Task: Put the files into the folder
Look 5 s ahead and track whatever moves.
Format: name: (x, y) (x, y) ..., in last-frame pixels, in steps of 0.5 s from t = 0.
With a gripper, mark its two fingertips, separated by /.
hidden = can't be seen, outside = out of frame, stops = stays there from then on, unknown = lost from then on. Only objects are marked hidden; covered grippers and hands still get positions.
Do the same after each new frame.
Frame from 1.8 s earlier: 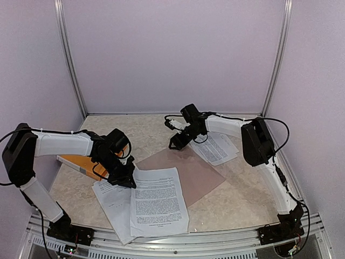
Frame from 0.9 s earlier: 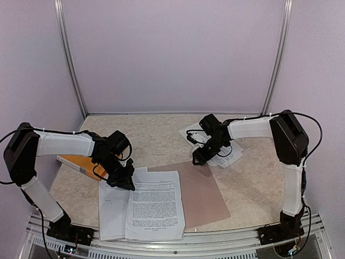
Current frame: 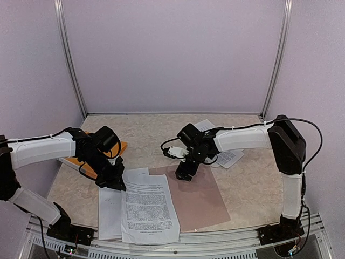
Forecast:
stack of densely printed pages: (147, 208) (146, 210) (145, 210) (145, 210) (148, 209) (150, 205) (152, 201) (153, 199) (153, 196) (153, 196) (156, 197)
robot's left gripper: (125, 190)/(125, 190) (124, 193)/(124, 193) (124, 192)/(124, 192) (123, 192)/(124, 192) (128, 188)/(128, 188) (128, 184)/(128, 184) (130, 178)/(130, 178) (133, 179)/(133, 179) (132, 175)/(132, 175) (134, 174)/(134, 174) (137, 173)/(137, 173)
robot's right gripper: (179, 178)/(186, 162) (177, 181)/(182, 165) (172, 179)/(176, 165) (174, 175)/(176, 168) (175, 172)/(176, 169) stops

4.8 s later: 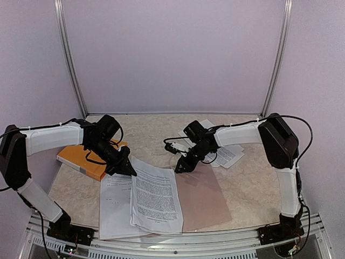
stack of densely printed pages: (155, 197) (159, 196) (161, 200) (165, 202) (171, 201) (177, 200) (178, 201) (181, 199) (179, 205) stops
robot's left gripper: (136, 175)/(136, 175) (142, 173)/(142, 173) (142, 178)/(142, 178) (143, 182)/(143, 182) (151, 185)/(151, 185) (155, 186)/(155, 186) (154, 187)/(154, 187) (156, 184)/(156, 184) (152, 191)/(152, 191) (157, 189)/(157, 189) (158, 187)/(158, 187)
robot's right gripper: (177, 171)/(178, 170) (176, 172)/(178, 170) (176, 172)/(180, 168) (180, 167)/(186, 161) (190, 172)/(196, 166) (193, 170)/(200, 164) (204, 172)/(212, 167) stops

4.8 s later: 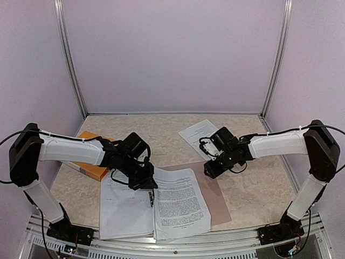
stack of densely printed pages: (179, 203) (180, 203) (180, 203) (181, 203) (184, 203) (186, 201) (187, 200) (187, 200) (187, 200) (188, 199) (190, 198)
robot's left gripper: (157, 187)/(157, 187) (158, 187)/(158, 187) (155, 188)/(159, 186) (156, 192)/(161, 189) (157, 194)/(159, 192) (162, 190)/(162, 190) (163, 190)/(163, 190) (163, 189)/(163, 189) (163, 190)/(163, 190) (164, 189)/(164, 189) (167, 186)/(167, 186)
robot's right gripper: (206, 173)/(214, 167) (206, 172)/(214, 166) (207, 172)/(215, 167) (207, 172)/(215, 167) (207, 174)/(215, 168) (210, 173)/(219, 167) (211, 174)/(221, 168) (211, 175)/(221, 170) (210, 176)/(221, 172) (210, 176)/(222, 171) (208, 178)/(219, 174)

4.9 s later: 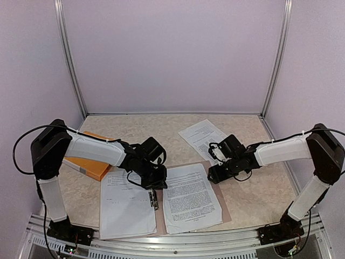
stack of densely printed pages: (190, 198) (191, 197) (193, 196) stops
robot's left gripper: (166, 187)/(166, 187) (169, 186)/(169, 186) (170, 186)/(170, 186) (171, 185)/(171, 185) (172, 185)/(172, 185) (172, 184)/(172, 184) (171, 184)/(171, 184) (173, 184)/(173, 184) (170, 183)/(175, 182) (161, 181)/(171, 179) (140, 174)/(157, 171)

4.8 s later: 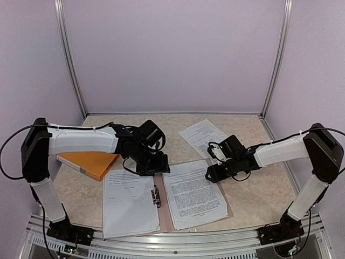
pink clip folder: (163, 197) (163, 197) (163, 197) (163, 197) (163, 197) (163, 198) (164, 198) (165, 198) (166, 199) (168, 198) (171, 196)
stack of densely printed pages: (193, 194) (193, 194) (193, 194) (193, 194) (193, 194) (193, 194) (194, 195) (196, 196) (197, 197) (199, 196) (202, 194)
robot's left gripper: (155, 174)/(170, 171) (121, 189)/(138, 185) (96, 200)/(111, 192) (96, 198)/(111, 190) (102, 195)/(117, 187) (105, 196)/(119, 188) (111, 194)/(125, 187) (114, 192)/(128, 185) (101, 193)/(116, 184) (103, 198)/(118, 191) (113, 193)/(125, 185)
robot's right gripper: (206, 177)/(216, 173) (207, 171)/(218, 166) (174, 179)/(184, 171) (179, 177)/(191, 168) (209, 171)/(222, 165) (206, 170)/(217, 168) (205, 167)/(215, 168) (209, 166)/(219, 168) (211, 169)/(220, 170) (211, 170)/(221, 171) (215, 168)/(224, 170)

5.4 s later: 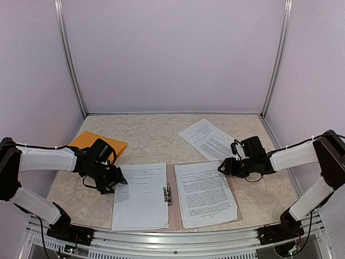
pink clip folder: (173, 196) (174, 195) (174, 196) (175, 196) (174, 197) (174, 199) (175, 198) (176, 198) (178, 197) stops
stack of densely printed pages: (205, 194) (206, 194) (206, 195) (206, 196) (206, 197) (206, 198) (207, 198) (209, 198) (210, 198) (212, 197) (213, 196)
robot's left gripper: (115, 192)/(127, 184) (117, 190)/(129, 183) (117, 189)/(130, 182) (117, 189)/(130, 182) (117, 189)/(130, 182) (117, 189)/(130, 182) (117, 189)/(130, 182) (119, 187)/(132, 180) (121, 185)/(134, 178) stops
robot's right gripper: (218, 169)/(227, 171) (222, 166)/(229, 169) (223, 166)/(229, 169) (225, 173)/(230, 175) (226, 173)/(230, 175) (228, 171)/(231, 175) (228, 167)/(232, 174) (229, 168)/(235, 177) (231, 170)/(237, 179) (232, 169)/(237, 178) (228, 172)/(231, 180)

